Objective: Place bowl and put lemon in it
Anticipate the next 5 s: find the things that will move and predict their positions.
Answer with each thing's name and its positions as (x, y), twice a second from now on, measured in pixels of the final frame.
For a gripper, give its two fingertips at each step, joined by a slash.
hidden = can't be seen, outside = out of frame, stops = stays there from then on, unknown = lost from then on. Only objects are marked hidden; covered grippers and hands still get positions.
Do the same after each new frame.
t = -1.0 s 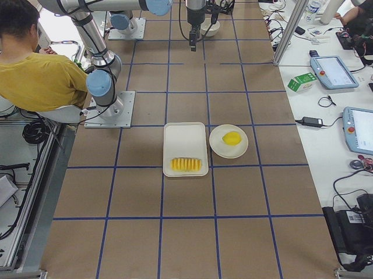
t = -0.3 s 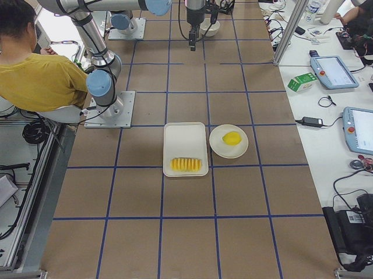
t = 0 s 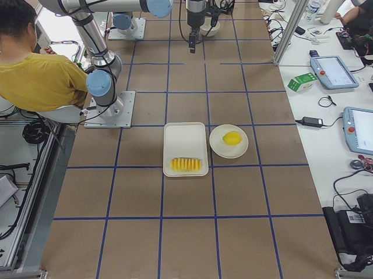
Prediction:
white bowl: (209, 28) (209, 28) (209, 28) (209, 28) (210, 27) (210, 30) (207, 43) (206, 51) (205, 54) stops
yellow lemon: (232, 138) (232, 138) (232, 138) (232, 138) (232, 138) (231, 136) (228, 127) (226, 113) (225, 89) (222, 66) (210, 47)
left gripper: (192, 53)/(192, 49) (211, 87)/(210, 81) (225, 115)/(225, 108) (233, 132)/(232, 124) (237, 144)/(235, 135) (235, 144)/(234, 135) (232, 134)/(232, 126) (230, 119)/(229, 112) (227, 96)/(227, 89) (223, 73)/(222, 67) (211, 53)/(211, 47)
right gripper: (213, 26)/(213, 22) (212, 21)/(212, 18) (211, 20)/(211, 16) (209, 23)/(209, 20) (209, 25)/(209, 22) (209, 27)/(209, 25) (206, 39)/(206, 36) (204, 46)/(204, 44) outside outside outside

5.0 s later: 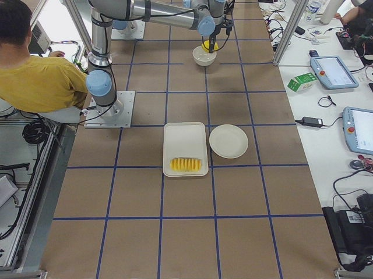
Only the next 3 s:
yellow lemon: (210, 47) (207, 49) (206, 53) (206, 55) stops

